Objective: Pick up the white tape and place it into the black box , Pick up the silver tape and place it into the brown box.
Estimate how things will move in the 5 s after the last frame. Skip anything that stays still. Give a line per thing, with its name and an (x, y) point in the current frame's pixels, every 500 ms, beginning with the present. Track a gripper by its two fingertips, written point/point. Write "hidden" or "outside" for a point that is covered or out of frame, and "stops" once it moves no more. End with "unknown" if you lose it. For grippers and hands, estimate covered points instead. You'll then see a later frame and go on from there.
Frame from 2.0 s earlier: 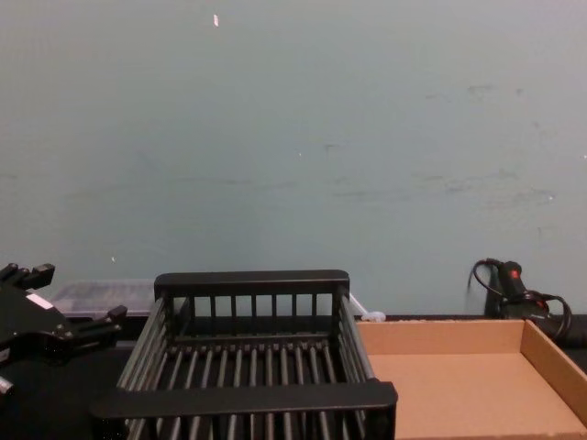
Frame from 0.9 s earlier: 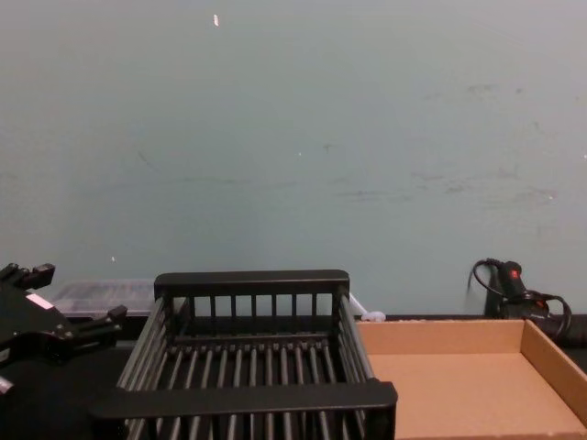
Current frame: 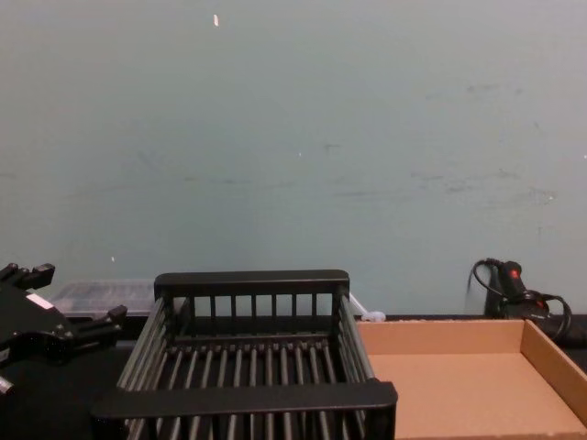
silver tape roll: hidden hidden hidden hidden hidden hidden (575, 378) (547, 374) (533, 372) (533, 399) (535, 412)
right gripper: outside outside outside outside outside outside (585, 357)/(585, 351) (555, 355)/(564, 348) (540, 353)/(553, 346) (532, 354)/(556, 343) (520, 357)/(576, 336)

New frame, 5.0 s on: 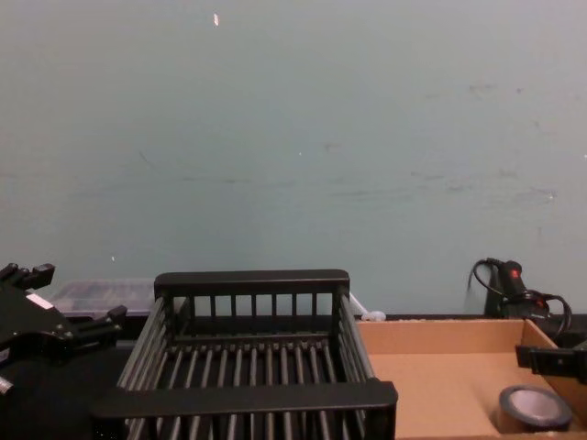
right gripper: (520, 357)/(576, 336) (515, 358)/(585, 334) (513, 381)/(578, 352) (512, 403)/(570, 369) (536, 425)/(585, 388) outside outside outside outside outside outside

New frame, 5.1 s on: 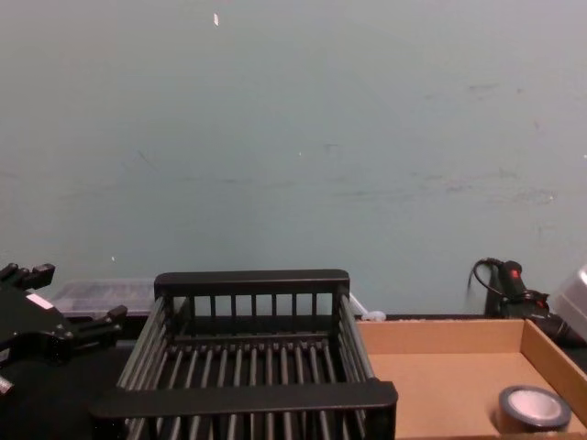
white tape roll: hidden hidden hidden hidden hidden hidden hidden hidden (492, 438) (515, 398) (480, 347)
right gripper: outside outside outside outside outside outside outside outside (506, 431)/(516, 423) (530, 368)/(540, 360) (495, 319)/(505, 313)

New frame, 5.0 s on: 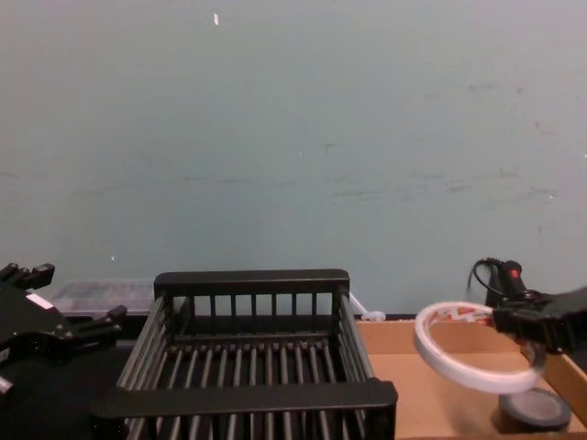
white tape roll: (480, 347) (427, 333) (377, 323) (340, 323) (315, 322) (305, 322) (302, 387) (301, 412) stops
right gripper: (495, 319)/(505, 313) (444, 305)/(453, 299) (395, 296)/(405, 290) (358, 296)/(368, 289) (333, 296)/(342, 289) (324, 296)/(333, 289) (318, 298)/(337, 288) (305, 304)/(344, 282) (309, 298)/(362, 267) (380, 247)/(442, 215) (454, 282)/(525, 250)

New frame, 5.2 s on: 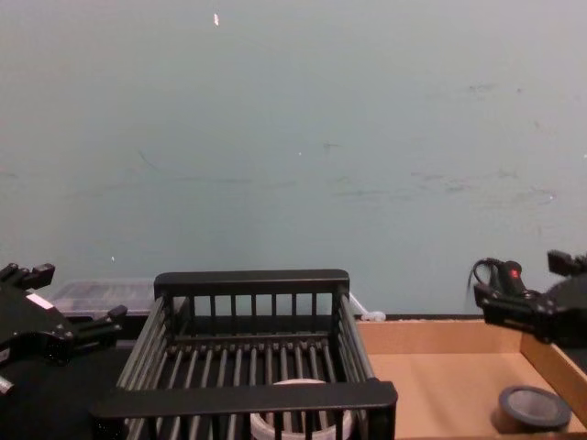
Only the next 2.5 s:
right gripper: (479, 293)/(552, 261) (486, 302)/(561, 270) (492, 310)/(569, 278) stops

